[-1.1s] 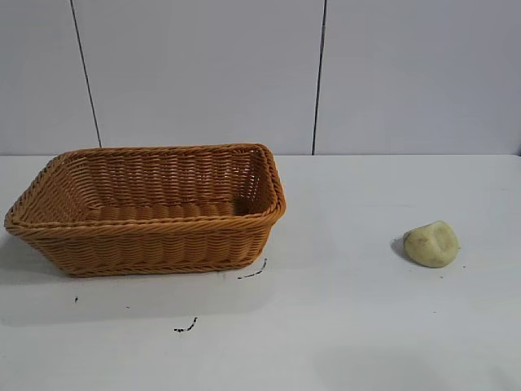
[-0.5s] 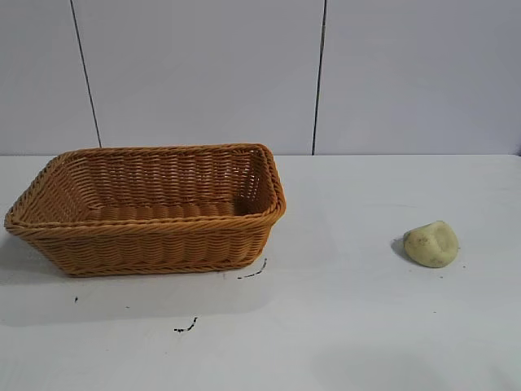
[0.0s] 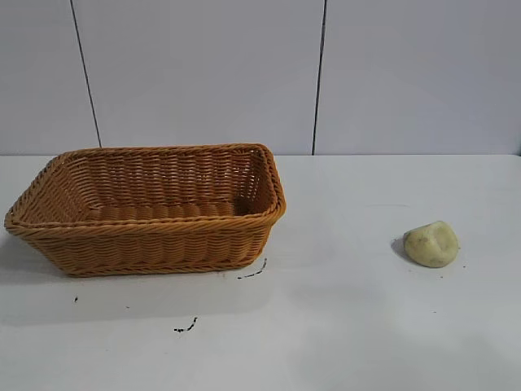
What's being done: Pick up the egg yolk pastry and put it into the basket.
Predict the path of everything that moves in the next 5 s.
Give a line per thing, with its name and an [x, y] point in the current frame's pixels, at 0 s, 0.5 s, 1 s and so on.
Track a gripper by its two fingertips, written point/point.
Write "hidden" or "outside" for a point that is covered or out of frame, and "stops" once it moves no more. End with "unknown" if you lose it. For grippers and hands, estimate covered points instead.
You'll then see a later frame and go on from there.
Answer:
pale yellow egg yolk pastry: [431, 244] [431, 244] [431, 244] [431, 244] [431, 244] [412, 204] [380, 136] [349, 69] [247, 93] [155, 175] [154, 214]
black robot gripper: outside outside outside [411, 200]/[487, 196] [403, 240]/[471, 236] [385, 216]/[443, 208] [361, 149]/[407, 135] [336, 82]/[371, 61] [237, 106]/[268, 87] [143, 187]/[174, 170] [138, 197]/[189, 186]

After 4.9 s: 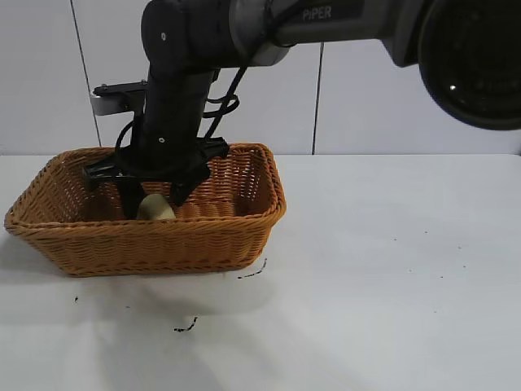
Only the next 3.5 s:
black robot gripper: [130, 218]/[177, 205] [161, 131]/[229, 125] [295, 96]/[359, 94] [402, 89]/[469, 92] [431, 94]/[509, 96] outside outside outside

